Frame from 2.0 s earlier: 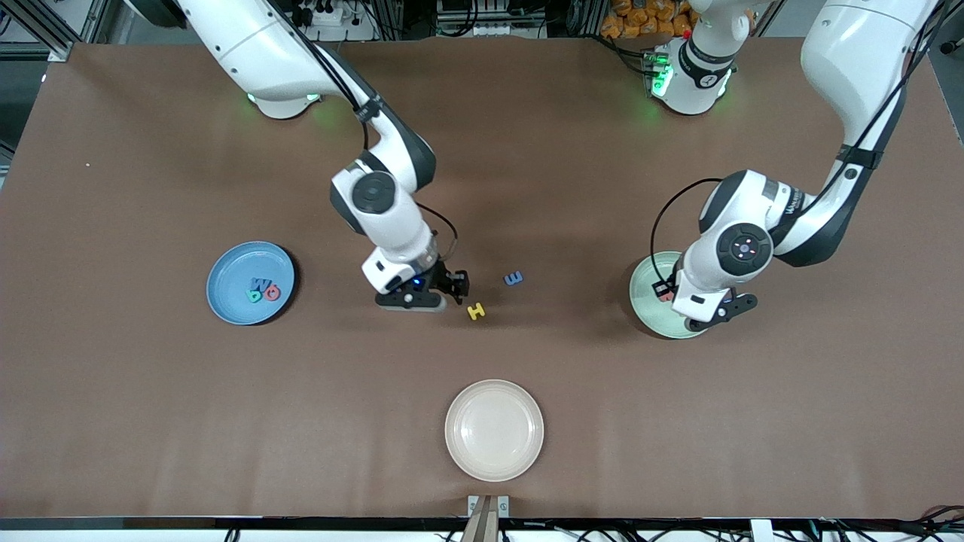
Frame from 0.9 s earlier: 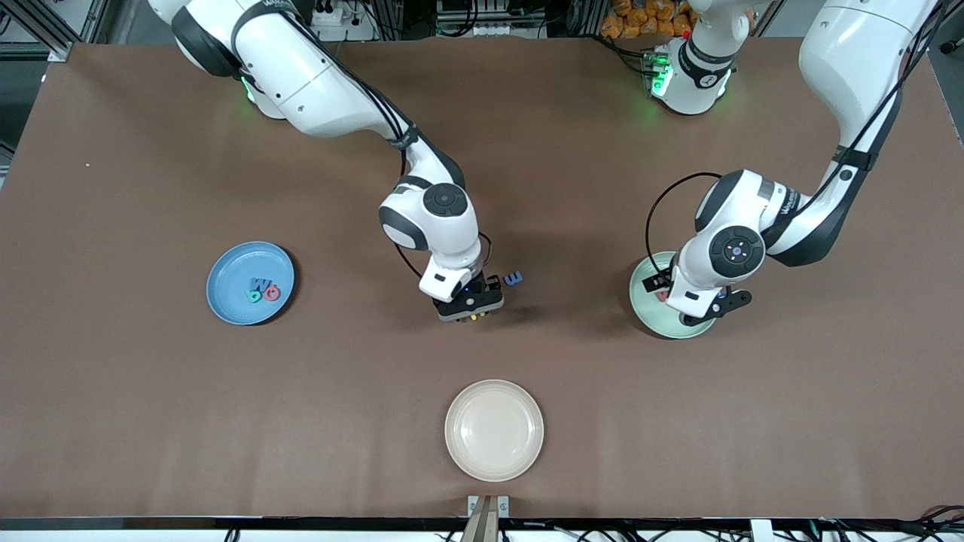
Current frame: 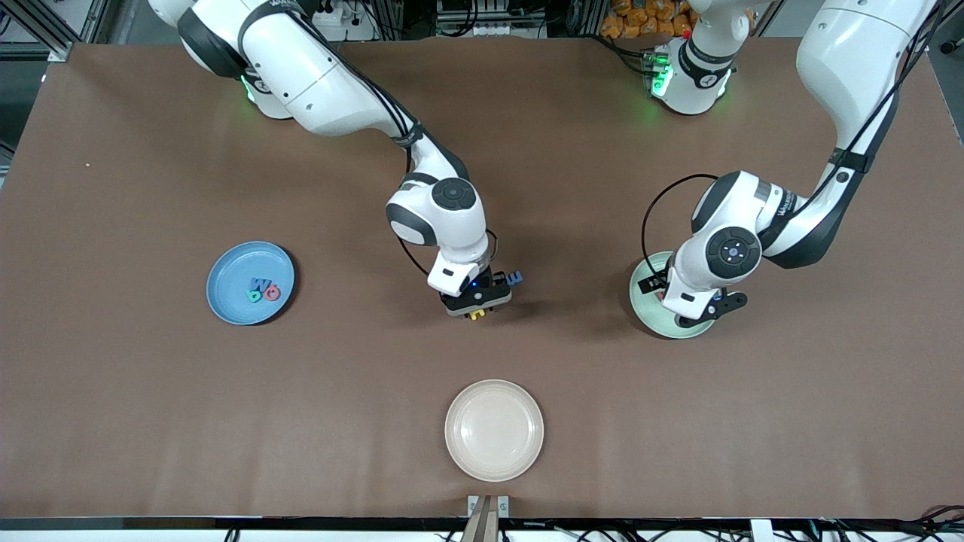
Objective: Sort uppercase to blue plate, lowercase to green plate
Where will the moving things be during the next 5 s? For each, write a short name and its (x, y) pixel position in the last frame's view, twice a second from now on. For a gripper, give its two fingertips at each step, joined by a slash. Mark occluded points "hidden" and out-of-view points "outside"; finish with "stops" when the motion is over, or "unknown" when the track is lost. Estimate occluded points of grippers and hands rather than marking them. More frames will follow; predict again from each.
yellow letter H: (476, 312) (476, 312) (476, 312) hidden hidden hidden hidden hidden hidden hidden (238, 291)
robot's left gripper: (652, 285)/(691, 269) (651, 286)/(690, 270) (650, 287)/(689, 270) (642, 285)/(681, 268) (612, 286)/(651, 269) (541, 282)/(577, 263) (508, 283)/(542, 264) (499, 286)/(532, 268) (497, 288)/(530, 271) stops
robot's right gripper: (466, 315)/(489, 309) (463, 318)/(483, 312) (468, 317)/(481, 313) (460, 324)/(473, 320) (407, 338)/(421, 333) (306, 326)/(321, 320) (256, 288)/(271, 283) (232, 285)/(246, 281) (237, 290)/(251, 287) (223, 293)/(236, 290) (218, 293)/(245, 288)

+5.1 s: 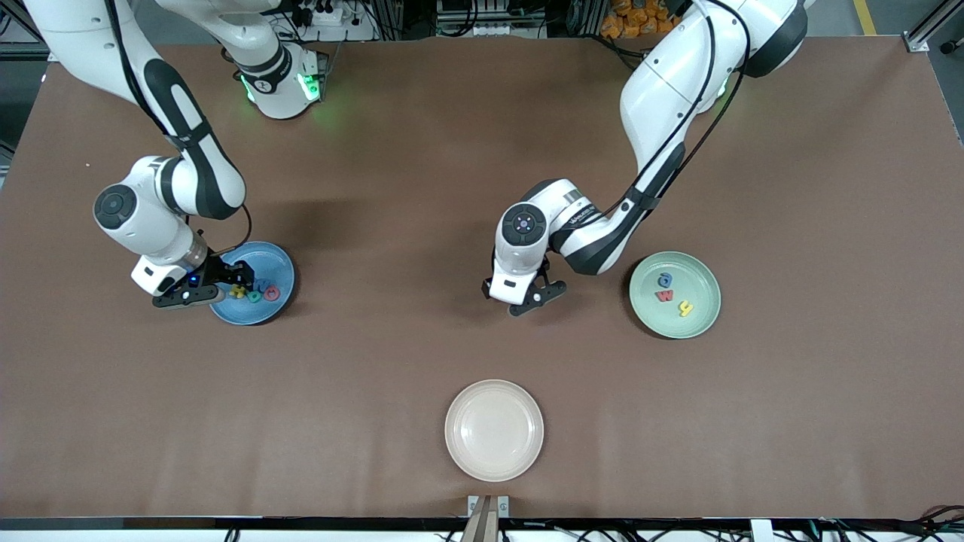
robot's left gripper: (497, 294)/(531, 277) (499, 293)/(530, 277) (504, 288)/(518, 281) (519, 298)/(533, 290) (594, 310)/(609, 302) (666, 302)/(682, 293) (694, 303)/(727, 282) (706, 300)/(743, 274) (709, 253)/(749, 234) (747, 251)/(801, 243) (764, 177)/(828, 179)
robot's right gripper: (219, 292)/(249, 287) (215, 290)/(248, 285) (154, 297)/(199, 289) (81, 285)/(139, 278) (63, 271)/(127, 268) (49, 261)/(114, 261) (28, 259)/(91, 261) (33, 258)/(97, 259) (28, 255)/(93, 257) (33, 244)/(98, 246) (24, 236)/(90, 238)

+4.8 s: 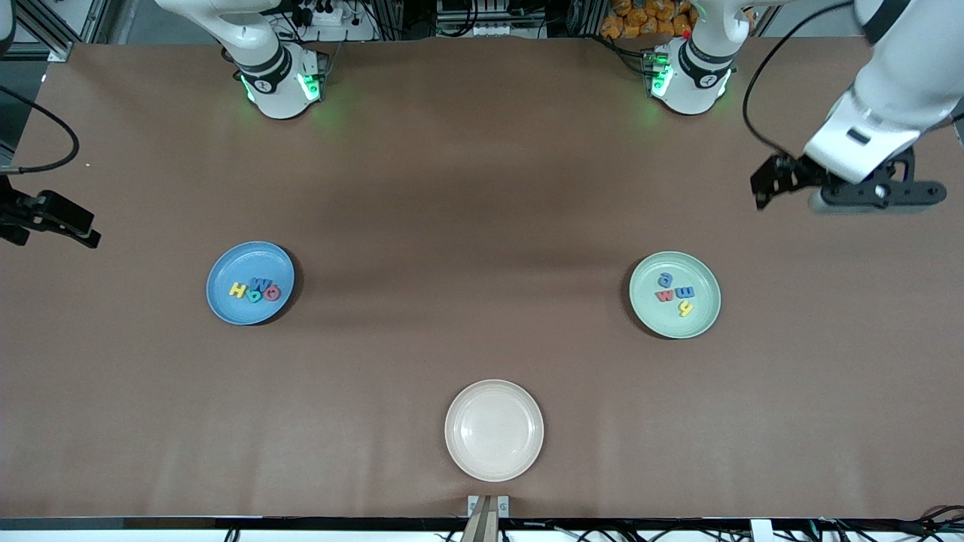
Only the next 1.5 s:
robot's left gripper: (760, 205)/(822, 204) (783, 153)/(850, 156) (791, 157)/(858, 160) (789, 159)/(855, 161)
robot's right gripper: (30, 239)/(95, 242) (24, 236)/(91, 236) (34, 230)/(100, 228) (45, 217)/(110, 215)

